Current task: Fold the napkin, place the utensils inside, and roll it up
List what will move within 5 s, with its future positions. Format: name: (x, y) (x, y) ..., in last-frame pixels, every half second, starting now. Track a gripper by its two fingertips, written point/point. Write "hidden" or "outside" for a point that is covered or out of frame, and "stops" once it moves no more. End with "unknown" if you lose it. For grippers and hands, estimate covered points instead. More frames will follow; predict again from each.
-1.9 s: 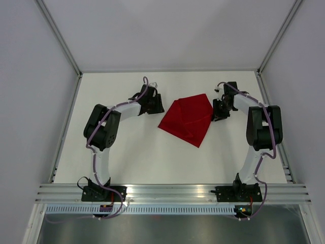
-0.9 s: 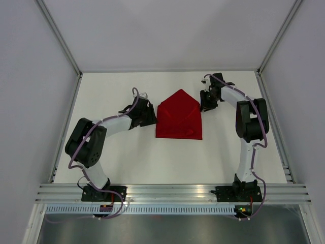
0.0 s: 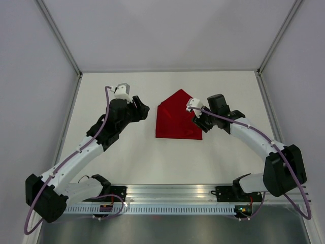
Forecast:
robot's left gripper: (139, 109)/(148, 107) (135, 110)/(144, 108) (135, 110)/(144, 109) (136, 111)/(146, 110) (137, 112)/(146, 111) (138, 114)/(148, 112) (139, 117)/(148, 116) (141, 118)/(150, 117) (143, 122)/(152, 121) (144, 120)/(152, 120) (151, 123)/(158, 125)
robot's right gripper: (198, 126)/(201, 119) (182, 136)/(182, 129) (178, 139)/(178, 133) (178, 139)/(178, 133) (177, 137)/(177, 131) (179, 137)/(179, 130) (180, 139)/(181, 131) (180, 137)/(181, 130) (180, 133)/(180, 131) (180, 131)/(180, 130) (182, 134)/(182, 133)

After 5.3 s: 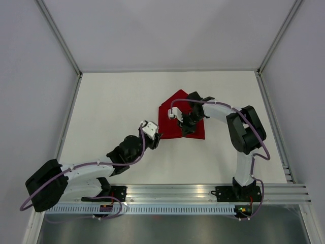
red napkin: (181, 117) (183, 122) (186, 127) (187, 129) (187, 129) (188, 130) (189, 130) (190, 131) (187, 132) stops
robot's left gripper: (156, 127)/(163, 132) (169, 132)/(175, 141) (182, 139)/(185, 150) (183, 143)/(184, 154) (186, 144)/(186, 155) (184, 140)/(184, 151) (186, 147)/(186, 150) (188, 150)/(188, 150) (190, 151)/(190, 151) (187, 150)/(187, 150) (186, 151)/(186, 151)
robot's right gripper: (183, 135)/(183, 135) (184, 141)/(184, 141) (187, 147)/(187, 147) (188, 149)/(188, 148) (188, 149)/(188, 149) (188, 149)/(188, 149) (189, 149)/(189, 148) (190, 148)/(190, 147) (196, 135)/(197, 131) (205, 128)/(207, 123) (199, 146)/(200, 135)

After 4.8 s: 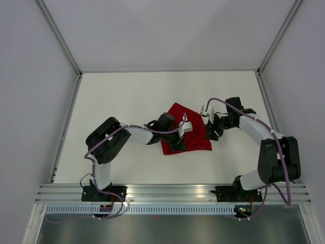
red napkin: (185, 132) (185, 133) (185, 133) (186, 133) (187, 133) (188, 133) (189, 132) (190, 133) (192, 133) stops
robot's left gripper: (186, 150)/(186, 150) (186, 151)/(186, 151) (185, 151)/(185, 151) (185, 150)/(185, 151) (180, 146)/(182, 148) (175, 140)/(177, 143) (183, 142)/(186, 149) (186, 144)/(187, 154) (190, 148)/(190, 152) (193, 150)/(192, 152) (193, 154)/(193, 154)
robot's right gripper: (204, 138)/(206, 130) (193, 151)/(193, 138) (190, 154)/(189, 145) (189, 150)/(188, 149) (188, 148)/(188, 148) (191, 151)/(191, 150) (191, 151)/(191, 150) (192, 151)/(192, 151) (192, 151)/(192, 150) (194, 150)/(194, 150) (194, 149)/(195, 148)

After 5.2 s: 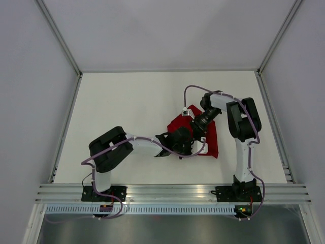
red napkin: (193, 135) (191, 136) (186, 138) (186, 139) (186, 139) (185, 137) (185, 137) (184, 136) (187, 137) (190, 137) (192, 138)
robot's left gripper: (193, 154)/(193, 154) (191, 156)/(191, 156) (187, 158)/(187, 158) (186, 159)/(186, 159) (186, 159)/(186, 159) (186, 156)/(186, 156) (183, 148)/(184, 149) (155, 113)/(163, 116) (149, 109)/(160, 114) (168, 133)/(177, 147) (181, 147)/(185, 163)
robot's right gripper: (193, 144)/(194, 142) (200, 130)/(202, 127) (201, 148)/(202, 138) (192, 160)/(191, 149) (190, 161)/(189, 152) (189, 158)/(189, 156) (188, 157)/(188, 155) (188, 156)/(188, 155) (188, 155)/(188, 154) (190, 156)/(190, 155) (192, 157)/(192, 156)

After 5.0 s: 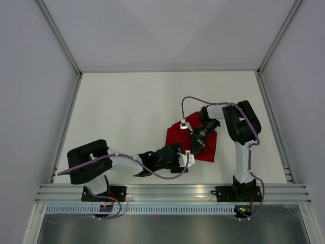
robot's left gripper: (181, 147)/(185, 163) (190, 153)/(191, 159) (193, 156)/(193, 157) (192, 158)/(192, 158) (191, 157)/(191, 157) (191, 157)/(191, 157) (191, 157)/(191, 157) (185, 149)/(187, 151) (172, 134)/(176, 137) (184, 144)/(188, 155) (192, 150)/(193, 162)
robot's right gripper: (192, 157)/(192, 156) (193, 157)/(193, 157) (195, 156)/(195, 156) (197, 138)/(199, 134) (204, 142)/(206, 133) (195, 159)/(196, 149) (191, 158)/(191, 154) (190, 155)/(190, 153) (193, 152)/(193, 152) (194, 157)/(194, 157) (195, 157)/(195, 157)

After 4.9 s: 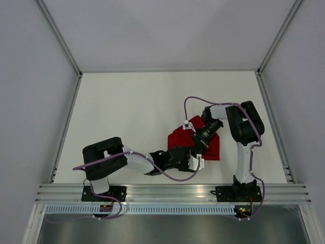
robot's left gripper: (192, 150)/(193, 162) (193, 154)/(193, 158) (194, 155)/(194, 158) (193, 154)/(193, 157) (192, 154)/(192, 155) (191, 157)/(191, 157) (191, 156)/(191, 157) (188, 151)/(190, 154) (181, 137)/(185, 142) (184, 140)/(189, 151) (189, 147)/(190, 161)
robot's right gripper: (195, 157)/(195, 157) (195, 157)/(195, 157) (196, 157)/(196, 156) (200, 142)/(201, 137) (204, 151)/(205, 141) (196, 159)/(197, 148) (193, 158)/(193, 154) (192, 155)/(192, 153) (192, 151)/(192, 150) (193, 155)/(192, 154) (194, 157)/(194, 156)

